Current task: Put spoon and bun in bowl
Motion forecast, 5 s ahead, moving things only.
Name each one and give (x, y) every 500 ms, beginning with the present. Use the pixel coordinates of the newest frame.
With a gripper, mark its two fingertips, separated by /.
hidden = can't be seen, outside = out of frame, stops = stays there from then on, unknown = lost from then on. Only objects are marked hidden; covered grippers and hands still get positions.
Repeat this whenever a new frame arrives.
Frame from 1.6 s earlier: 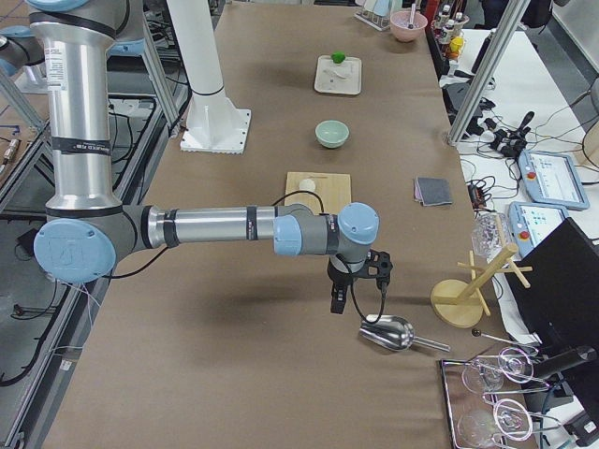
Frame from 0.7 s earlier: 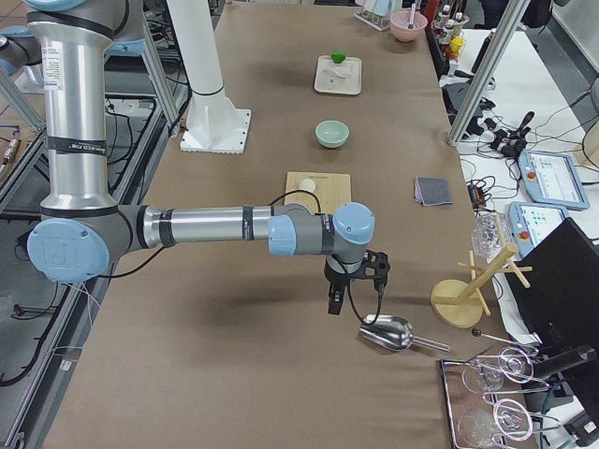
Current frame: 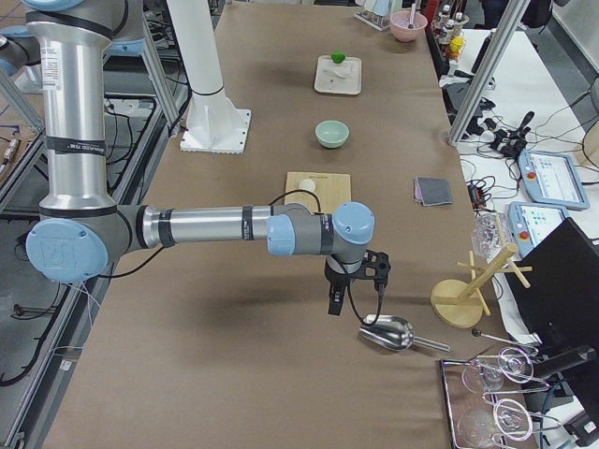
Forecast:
robot's left gripper: outside outside outside outside outside outside outside/(340, 4) (349, 18)/(342, 24) (346, 39)/(338, 44) (341, 61)/(332, 68) (340, 66)/(332, 73)
robot's right gripper: (336, 279)/(333, 310) (336, 279)/(333, 309) (337, 279)/(333, 309) (338, 277)/(335, 308) (336, 278)/(333, 309) (336, 277)/(333, 307) (340, 268)/(337, 299) (345, 246)/(346, 276) (344, 238)/(346, 267) (347, 233)/(352, 262) (347, 230)/(353, 258)

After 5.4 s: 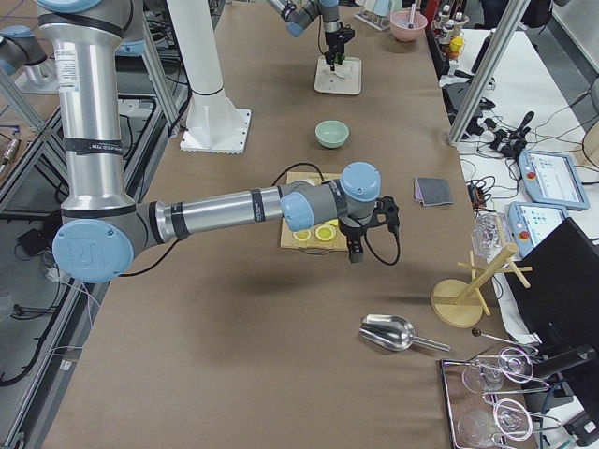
white spoon: (339, 72) (339, 72) (339, 72) (340, 73) (349, 77) (357, 81) (359, 82) (360, 83) (360, 83) hidden hidden
white bun: (307, 185) (307, 185) (307, 185) hidden hidden (307, 185) (306, 186) (306, 187) (308, 184) (317, 172) (327, 159)
robot's left gripper: (338, 68)/(331, 75) (335, 72)/(328, 77) (331, 75)/(329, 76) (326, 73)/(325, 74) (337, 75)/(336, 75) (346, 84)/(345, 85) (349, 88)/(348, 88) (349, 88)/(348, 88) (349, 86)/(349, 87) (344, 95)/(343, 96) (330, 112)/(330, 114)
robot's right gripper: (347, 229)/(352, 257) (347, 227)/(353, 256) (347, 224)/(353, 253) (352, 204)/(357, 232) (342, 165)/(345, 188) (319, 161)/(320, 181) (312, 171)/(313, 188) (311, 180)/(311, 194) (308, 184)/(308, 190) (321, 165)/(321, 170) (333, 155)/(333, 157)

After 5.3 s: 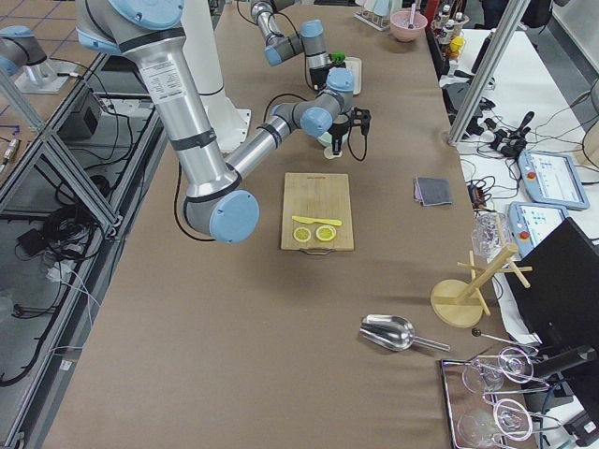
white bun: (332, 152) (333, 148) (334, 143) (335, 138) (335, 138) (335, 138) hidden hidden hidden (335, 138) (335, 138)
robot's left gripper: (326, 118)/(325, 119) (326, 125)/(325, 126) (329, 114)/(324, 120) (349, 70)/(341, 76) (359, 33)/(350, 39) (359, 30)/(351, 36) (358, 27)/(350, 34) (356, 15)/(350, 22) (353, 6)/(349, 13) outside/(349, 3) outside
robot's right gripper: (335, 152)/(335, 154) (336, 149)/(336, 152) (337, 136)/(337, 139) (338, 122)/(338, 125) (340, 120)/(339, 126) (340, 108)/(337, 125) (339, 104)/(337, 123) (341, 147)/(343, 167) (354, 216)/(359, 240) (354, 293)/(361, 325) (345, 314)/(350, 348)

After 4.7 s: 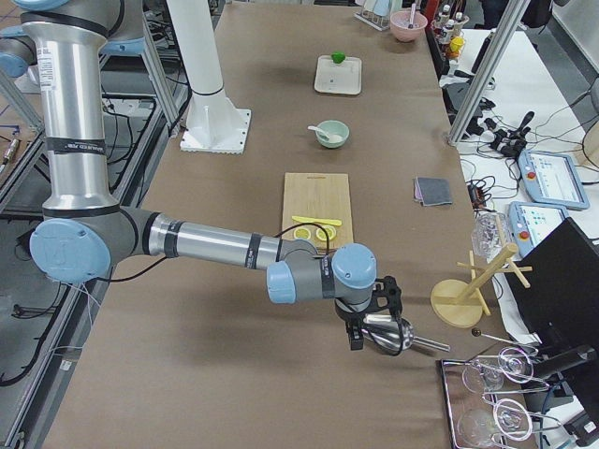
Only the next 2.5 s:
robot's right gripper: (348, 309)/(353, 342) (344, 312)/(349, 347) (346, 299)/(346, 334) stops

